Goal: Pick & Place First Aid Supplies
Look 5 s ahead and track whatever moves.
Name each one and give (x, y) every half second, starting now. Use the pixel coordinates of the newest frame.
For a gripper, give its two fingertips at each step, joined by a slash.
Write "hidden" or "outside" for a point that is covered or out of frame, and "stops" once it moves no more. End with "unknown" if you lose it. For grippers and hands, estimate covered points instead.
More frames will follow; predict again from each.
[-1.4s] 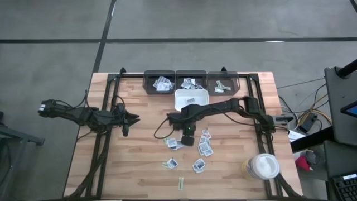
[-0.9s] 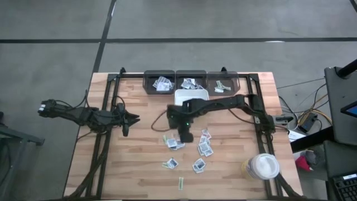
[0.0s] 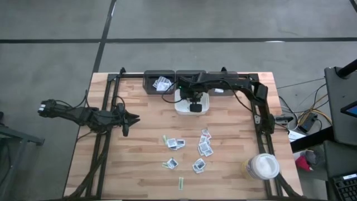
red and white packet: (206, 134) (206, 134) (206, 134) (206, 134) hidden hidden hidden hidden (216, 134) (212, 133) (191, 132)
robot's right gripper: (193, 99)/(193, 99) (195, 99)/(195, 99) (196, 101)/(196, 99) (209, 117)/(210, 114) (205, 130)/(206, 128) (205, 134)/(206, 132) (206, 132)/(207, 130) (212, 131)/(212, 131) (215, 130)/(215, 130) (211, 131)/(211, 131) (184, 125)/(184, 125)

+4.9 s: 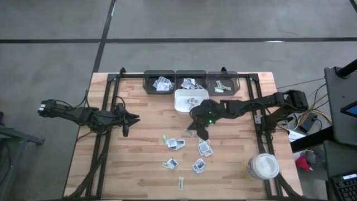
red and white packet: (191, 132) hidden hidden hidden hidden hidden (193, 104) stops
robot's right gripper: (188, 129)/(188, 129) (187, 98)/(187, 98) (191, 100)/(191, 100) (191, 101)/(191, 101) (192, 101)/(192, 99) (203, 122)/(203, 119) (204, 135)/(204, 132) (205, 134)/(205, 132) (204, 134)/(204, 132) (203, 134)/(203, 132) (207, 130)/(207, 130)

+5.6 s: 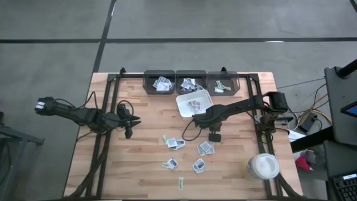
red and white packet: hidden hidden hidden (214, 136) (215, 135) (215, 133) hidden hidden hidden (195, 111) hidden
robot's right gripper: (214, 128)/(214, 128) (214, 128)/(214, 128) (214, 126)/(214, 126) (212, 131)/(212, 128) (214, 129)/(214, 126) (218, 128)/(218, 128) (215, 123)/(215, 123) (191, 116)/(191, 116) (191, 104)/(191, 104) (195, 106)/(195, 106) (194, 107)/(195, 106)

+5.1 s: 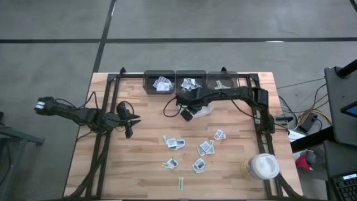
robot's right gripper: (193, 108)/(195, 106) (188, 122)/(188, 120) (183, 125)/(183, 125) (183, 117)/(183, 117) (181, 113)/(181, 113) (208, 133)/(208, 133) (219, 136)/(219, 136) (222, 136)/(222, 134) (218, 132)/(219, 128) (219, 133)/(220, 129) (221, 132)/(221, 132)

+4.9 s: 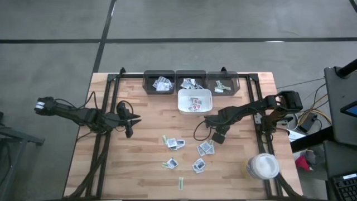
red and white packet: hidden hidden hidden (197, 140) (197, 128) (196, 115) (196, 107) stops
robot's right gripper: (221, 132)/(222, 131) (219, 131)/(219, 131) (211, 132)/(211, 132) (190, 134)/(190, 134) (196, 95)/(196, 95) (197, 99)/(197, 99) (197, 103)/(197, 103) (196, 102)/(197, 102) (196, 104)/(198, 103) (207, 123)/(208, 122) (220, 134)/(221, 131)

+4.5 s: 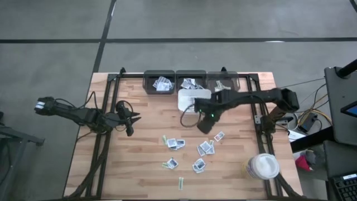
red and white packet: (219, 136) hidden hidden hidden hidden hidden (201, 122) (196, 108) stops
robot's right gripper: (207, 123)/(208, 122) (220, 134)/(221, 131) (222, 136)/(225, 133) (220, 137)/(224, 134) (221, 136)/(222, 135) (218, 137)/(218, 137) (190, 106)/(190, 106) (192, 100)/(192, 100) (195, 102)/(195, 102) (191, 105)/(192, 105) (191, 104)/(192, 104)

